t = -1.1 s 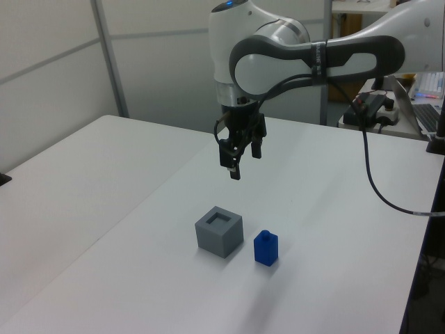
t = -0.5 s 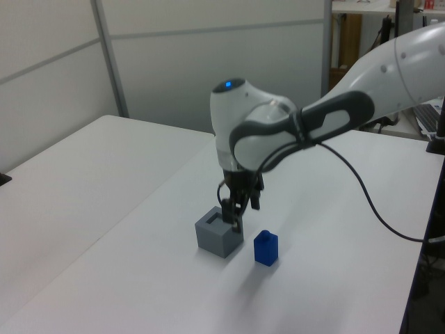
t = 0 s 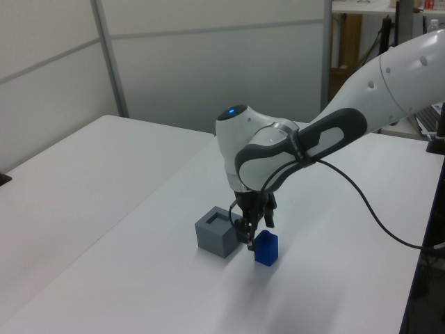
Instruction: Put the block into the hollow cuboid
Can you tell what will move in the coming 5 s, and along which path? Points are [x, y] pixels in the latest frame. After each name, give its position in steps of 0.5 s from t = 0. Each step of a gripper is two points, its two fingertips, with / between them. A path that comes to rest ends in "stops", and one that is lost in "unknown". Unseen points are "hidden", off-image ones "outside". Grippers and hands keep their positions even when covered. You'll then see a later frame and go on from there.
blue block: [266, 248] [266, 248] [263, 238] [235, 203] [222, 206] [220, 209] [219, 210] [222, 211] [224, 216] stops
gripper: [270, 228]/[253, 250] [275, 237]/[263, 252] [270, 228]/[261, 240] [243, 193]/[235, 203] [230, 198]/[221, 208] [228, 199]/[218, 209] [228, 199]/[216, 209] [233, 202]/[221, 212] [238, 199]/[218, 214] [246, 161]/[223, 178] [265, 140]/[244, 158]

